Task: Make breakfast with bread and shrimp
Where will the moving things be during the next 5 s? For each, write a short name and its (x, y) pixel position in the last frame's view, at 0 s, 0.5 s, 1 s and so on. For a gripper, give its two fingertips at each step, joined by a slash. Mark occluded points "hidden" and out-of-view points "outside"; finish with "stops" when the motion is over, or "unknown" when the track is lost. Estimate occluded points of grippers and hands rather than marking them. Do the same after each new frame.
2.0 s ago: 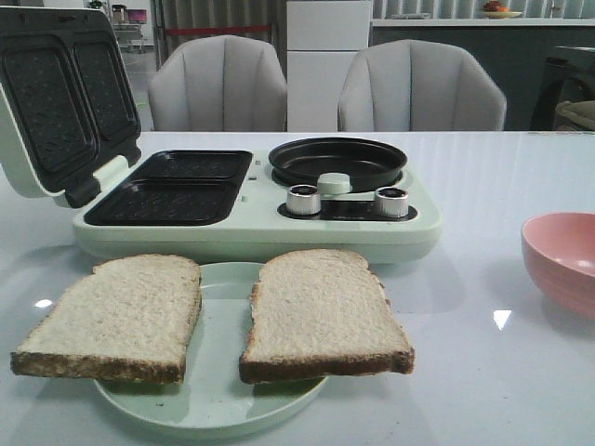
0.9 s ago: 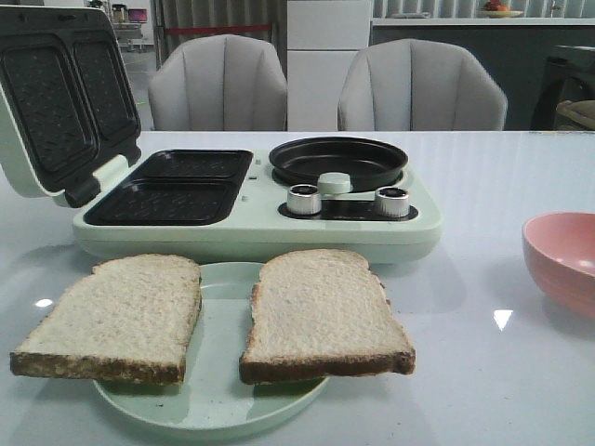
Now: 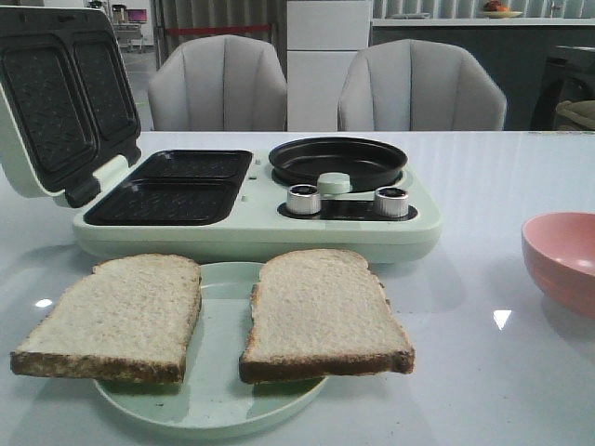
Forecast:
bread slice: (115, 318) (115, 318) (115, 318) (115, 318) (115, 318) (115, 318) (120, 306) (145, 170) (175, 100) (195, 91) (198, 124)
robot's left gripper: outside outside outside outside (23, 290)/(24, 396) (70, 297)/(62, 377) (67, 326)/(64, 356) (25, 149)/(29, 176) (94, 40)/(100, 65) (128, 27)/(134, 44) (150, 93)/(155, 106)

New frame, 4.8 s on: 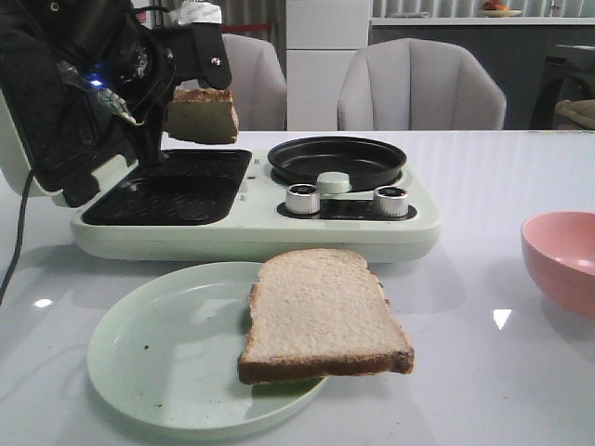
bread slice: (200, 116) (196, 135) (204, 148) (203, 153) (201, 158) stops
robot's left gripper: (144, 67)/(149, 82) (150, 107)/(155, 120) (159, 105)/(169, 133) (152, 96)/(165, 135) (127, 69)/(145, 119) (104, 97)/(152, 151) (69, 48)/(148, 86) outside stops
robot's right gripper: outside outside outside outside outside outside outside outside (498, 223)/(572, 251) (372, 310)/(435, 340) (348, 316)/(386, 334)

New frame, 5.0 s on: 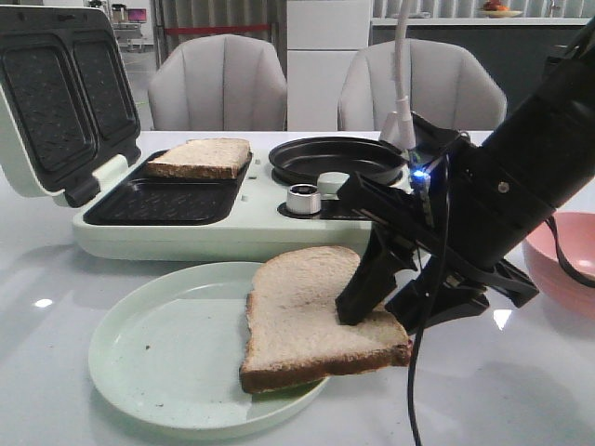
bread slice: (320, 320) (300, 193) (249, 122) (170, 143) (169, 163) (168, 183) stops
robot's right gripper: (347, 316)/(387, 334) (349, 256)/(375, 269) (282, 55)/(306, 74) (195, 130)/(216, 143) (176, 153)/(217, 176) (288, 70)/(335, 80) outside outside outside stops

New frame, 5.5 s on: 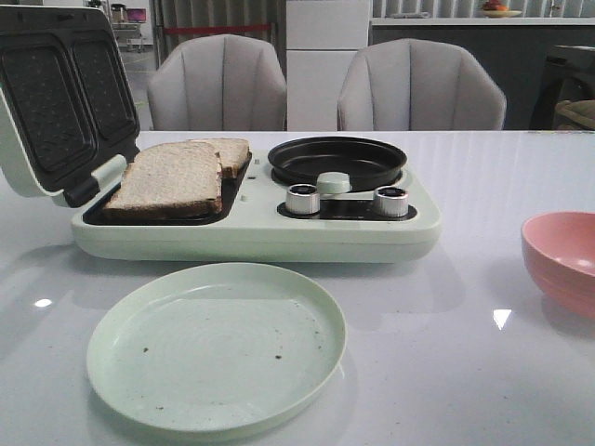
mint green sandwich maker lid: (63, 102) (101, 118) (139, 133) (164, 148) (167, 157) stops
pink bowl: (575, 263) (575, 263) (575, 263) (575, 263) (575, 263) (575, 263) (575, 263) (575, 263) (576, 263) (578, 260) (563, 219)
robot's left gripper: outside outside (55, 41)/(64, 34) (153, 59)/(163, 54) (205, 39)/(218, 33) outside outside outside outside outside outside

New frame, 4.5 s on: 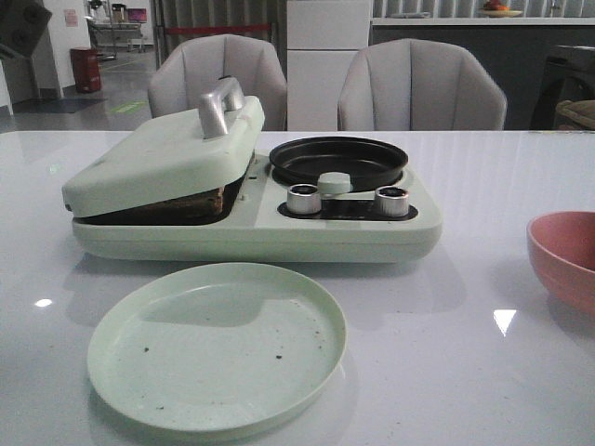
pink bowl: (579, 262) (568, 229) (466, 48) (427, 30) (389, 15) (375, 5) hidden hidden hidden hidden (425, 1)
shrimp: hidden (579, 241) hidden hidden (379, 39) (381, 18) hidden hidden hidden (321, 153) (312, 160)
shrimp: hidden hidden hidden hidden (387, 28) hidden hidden hidden hidden (354, 172) (354, 172)
robot's right gripper: outside outside (535, 28)/(556, 29) outside outside outside outside outside outside outside outside

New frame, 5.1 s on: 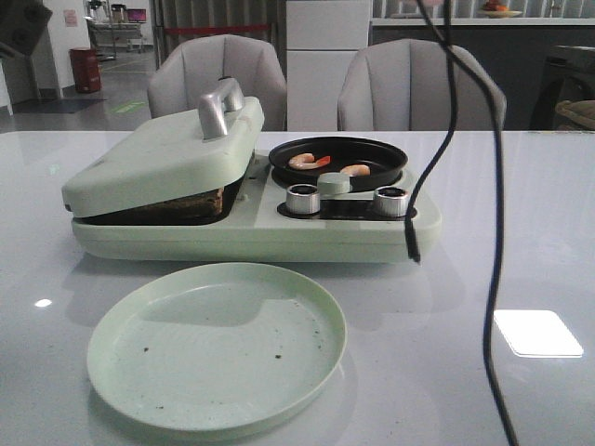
pink bowl: (425, 1) (542, 86) (553, 211) (558, 255) stops

